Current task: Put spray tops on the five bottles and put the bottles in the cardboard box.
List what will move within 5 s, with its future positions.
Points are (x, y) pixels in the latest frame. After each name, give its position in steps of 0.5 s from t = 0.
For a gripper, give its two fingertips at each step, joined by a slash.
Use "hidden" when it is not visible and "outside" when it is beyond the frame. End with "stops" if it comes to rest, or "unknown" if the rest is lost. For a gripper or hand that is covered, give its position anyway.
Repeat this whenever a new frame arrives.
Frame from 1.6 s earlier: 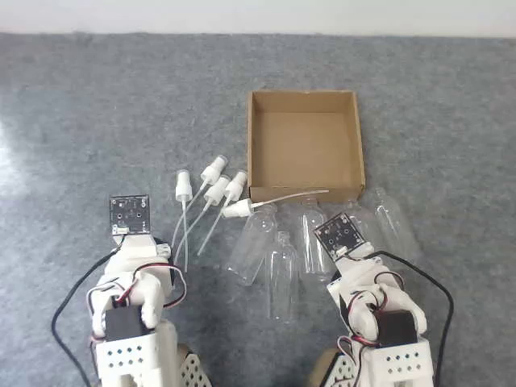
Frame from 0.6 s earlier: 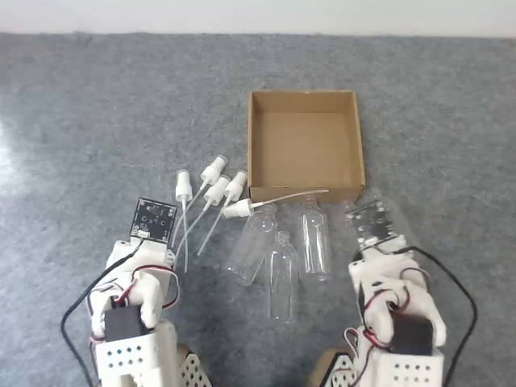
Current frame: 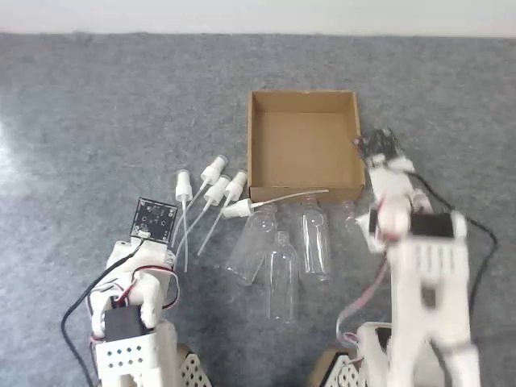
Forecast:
white spray top with tube: (185, 211) (185, 211) (185, 211) (185, 211) (185, 211) (184, 212) (181, 213) (166, 213) (151, 213) (140, 203) (135, 176)
left gripper: (153, 250)/(164, 252) (144, 248)/(156, 251) (135, 247)/(148, 250) (141, 219)/(159, 222) (156, 173)/(182, 175) (165, 176)/(187, 177) (169, 178)/(188, 178) (155, 172)/(174, 172) (142, 167)/(160, 166) (130, 152)/(150, 151) (121, 123)/(144, 122)
right gripper: (371, 214)/(402, 203) (384, 222)/(413, 209) (396, 229)/(425, 215) (402, 231)/(429, 218) (404, 231)/(430, 219) (405, 232)/(430, 220) (407, 231)/(432, 220) (412, 225)/(437, 213) (417, 220)/(443, 207) (397, 202)/(424, 189) (339, 165)/(371, 153)

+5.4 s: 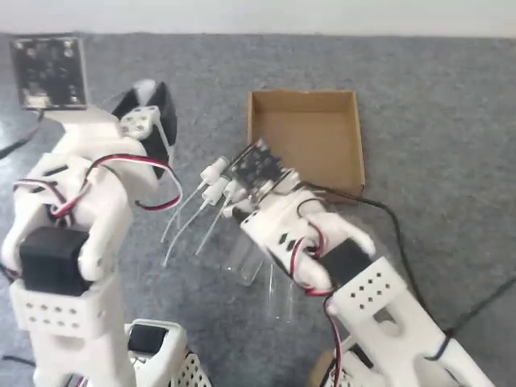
clear plastic bottle: hidden (240, 211) (240, 211) (242, 210) (248, 205) (252, 208) (253, 200) (254, 191) (255, 177) (242, 154) (234, 168)
white spray top with tube: (160, 141) (168, 114) (163, 116) (184, 140) (214, 165) (226, 171) (235, 165) (244, 159) (250, 146) (237, 122) (234, 140)
left gripper: (134, 87)/(163, 82) (133, 63)/(161, 53) (127, 65)/(152, 55) (156, 99)/(180, 93) (191, 134)/(215, 131) (200, 144)/(226, 143) (190, 145)/(224, 146) (181, 146)/(222, 150) (172, 158)/(217, 166) (197, 179)/(246, 202) (203, 180)/(249, 211)
right gripper: (233, 210)/(262, 185) (202, 229)/(236, 202) (202, 230)/(236, 202) (204, 226)/(239, 198) (215, 212)/(250, 184) (217, 208)/(252, 179) (222, 197)/(257, 169) (226, 186)/(261, 160) (234, 172)/(268, 150) (221, 154)/(256, 136) (215, 168)/(251, 151)

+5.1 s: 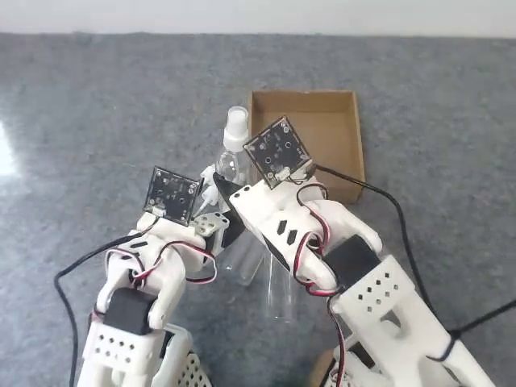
clear plastic bottle: (232, 173) (265, 120) (269, 116) (272, 111) (276, 109) (279, 108) (276, 110) (277, 110) (279, 111) hidden hidden
white spray top with tube: (234, 145) (270, 93) (273, 90) (275, 87) (279, 86) (284, 85) stops
left gripper: (203, 179)/(248, 211) (183, 176)/(233, 192) (161, 175)/(209, 184) (138, 175)/(184, 176) (125, 174)/(169, 172) stops
right gripper: (214, 173)/(250, 156) (247, 114)/(282, 103) (251, 108)/(285, 99) (256, 102)/(288, 95) (262, 101)/(292, 94) (266, 100)/(296, 93) (262, 103)/(292, 96) (262, 103)/(293, 96) (263, 102)/(297, 97) (263, 103)/(301, 96) (261, 105)/(304, 94)

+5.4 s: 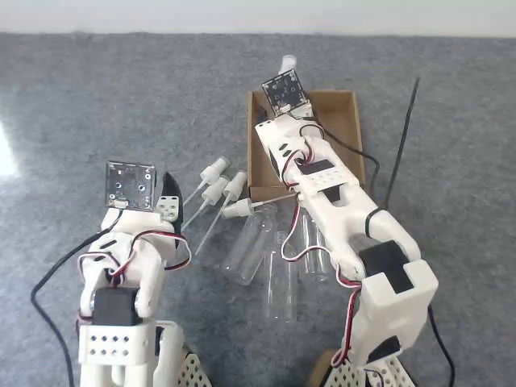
white spray top with tube: (285, 89) hidden hidden hidden hidden hidden hidden (301, 103) (289, 99) (280, 102) (287, 108)
cardboard box: (306, 147) (306, 147) (306, 147) (306, 147) (306, 147) (306, 147) (306, 147) (306, 147) (307, 150) (309, 159) (310, 165)
white spray top with tube: (264, 203) (264, 203) (264, 203) (264, 203) (264, 203) (264, 203) (264, 203) (264, 203) (264, 205) (264, 212) (263, 218)
clear plastic bottle: (252, 245) (252, 245) (252, 245) (252, 245) (252, 245) (252, 245) (252, 245) (252, 245) (252, 246) (249, 250) (244, 255)
clear plastic bottle: (314, 239) (314, 239) (314, 239) (314, 239) (314, 239) (314, 239) (314, 239) (314, 239) (315, 241) (317, 249) (319, 257)
clear plastic bottle: (362, 239) (362, 239) (362, 239) (362, 239) (362, 239) (362, 239) (362, 239) (362, 239) (363, 241) (364, 248) (363, 253)
left gripper: (123, 174)/(167, 172) (123, 174)/(167, 172) (123, 174)/(167, 172) (124, 174)/(168, 172) (124, 174)/(169, 172) (133, 171)/(178, 170) (177, 154)/(220, 159) (211, 147)/(250, 154) (226, 160)/(259, 169) (238, 170)/(264, 179) (241, 166)/(271, 176)
right gripper: (260, 106)/(306, 93) (261, 109)/(306, 93) (261, 110)/(306, 93) (261, 114)/(307, 96) (262, 119)/(308, 100) (268, 120)/(315, 102) (288, 110)/(335, 96) (293, 107)/(338, 94) (293, 105)/(338, 93) (297, 106)/(342, 96) (320, 110)/(365, 102)

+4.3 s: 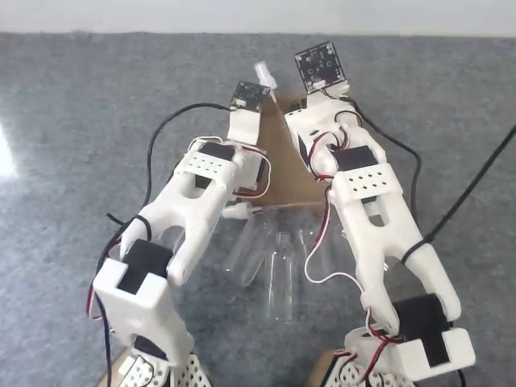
clear plastic bottle: hidden (320, 164) (325, 166) (325, 166) hidden hidden hidden hidden hidden (308, 144) (309, 139)
white spray top with tube: (276, 99) (287, 107) (288, 109) (288, 109) (287, 109) stops
cardboard box: (308, 155) (310, 164) stops
clear plastic bottle: (252, 248) (244, 255) stops
clear plastic bottle: (315, 244) (319, 257) stops
left gripper: (235, 168)/(263, 177) (242, 173)/(267, 182) (240, 157)/(277, 166) (206, 107)/(252, 112) (140, 151)/(184, 149) (104, 192)/(146, 185) (110, 214)/(152, 208) stops
right gripper: (293, 103)/(338, 93) (304, 111)/(348, 100) (345, 108)/(390, 104) (319, 146)/(360, 131) (308, 156)/(346, 140) (301, 161)/(336, 146) (295, 165)/(329, 148) (289, 168)/(319, 150) (290, 160)/(317, 143) (290, 152)/(316, 136) (291, 144)/(316, 129)

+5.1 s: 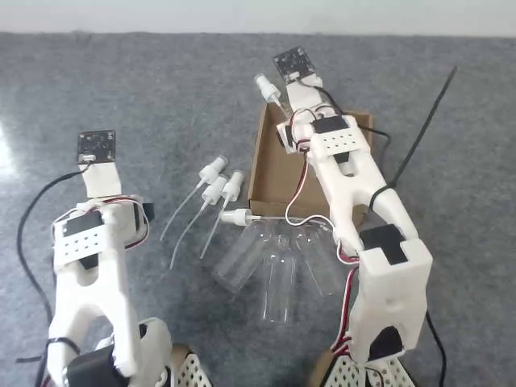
white spray top with tube: (284, 110) (271, 113) (261, 115) (261, 115) (261, 115) (261, 115) (261, 115) (261, 115) (261, 115) hidden hidden
left gripper: (111, 215)/(153, 210) (111, 215)/(153, 210) (112, 215)/(154, 211) (117, 216)/(159, 212) (122, 215)/(164, 212) (139, 181)/(180, 182) (181, 130)/(219, 134) (218, 103)/(255, 106) (240, 100)/(270, 107) (246, 100)/(267, 107) (233, 96)/(250, 101)
right gripper: (291, 142)/(316, 127) (266, 153)/(290, 137) (261, 163)/(285, 146) (337, 165)/(362, 152) (376, 182)/(403, 169) (382, 191)/(409, 179) (383, 190)/(411, 178) (369, 172)/(396, 161) (367, 163)/(393, 154) (374, 164)/(400, 156) (375, 164)/(401, 156)

